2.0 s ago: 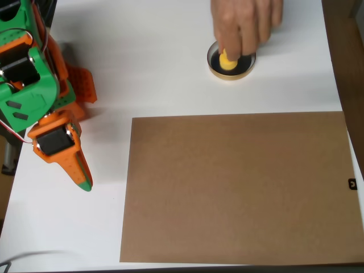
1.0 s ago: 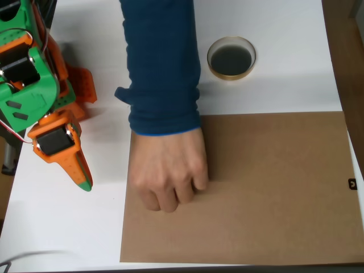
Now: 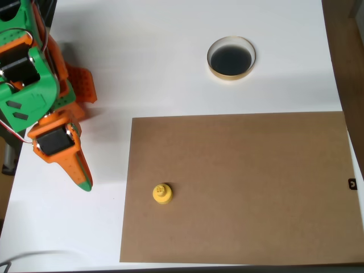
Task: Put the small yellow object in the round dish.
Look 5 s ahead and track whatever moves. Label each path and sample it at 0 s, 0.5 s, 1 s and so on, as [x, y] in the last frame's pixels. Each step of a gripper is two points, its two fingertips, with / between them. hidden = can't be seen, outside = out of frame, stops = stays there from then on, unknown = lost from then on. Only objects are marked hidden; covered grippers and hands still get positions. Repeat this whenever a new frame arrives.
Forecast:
gripper: [90, 189]/[90, 189] [90, 189]/[90, 189] [96, 187]/[96, 187] [86, 192]/[86, 194] [74, 201]/[68, 211] [78, 213]/[74, 233] [97, 216]/[104, 241] [120, 217]/[137, 246] [140, 201]/[165, 227] [144, 186]/[170, 210] [147, 186]/[171, 209]

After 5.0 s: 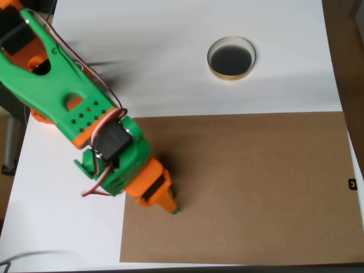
small yellow peg: [162, 193] hidden hidden [176, 170] [192, 134] [213, 83] [222, 53] [229, 46] [234, 51] [235, 56] [235, 56]
gripper: [147, 186]/[171, 209] [153, 187]/[172, 204] [156, 189]/[164, 196] [163, 178]/[173, 183] [187, 138]/[199, 139] [209, 86]/[220, 83] [219, 56]/[230, 51] [221, 54]/[231, 50] [227, 57]/[237, 53] [220, 64]/[243, 55] [195, 82]/[221, 69]

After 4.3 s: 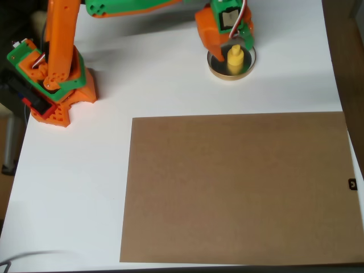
gripper: [225, 60]/[245, 52] [210, 68]/[236, 56] [167, 127]/[194, 119] [128, 191]/[151, 200] [89, 204]/[99, 221] [75, 193]/[77, 210] [70, 193]/[68, 203] [72, 193]/[72, 193] stops

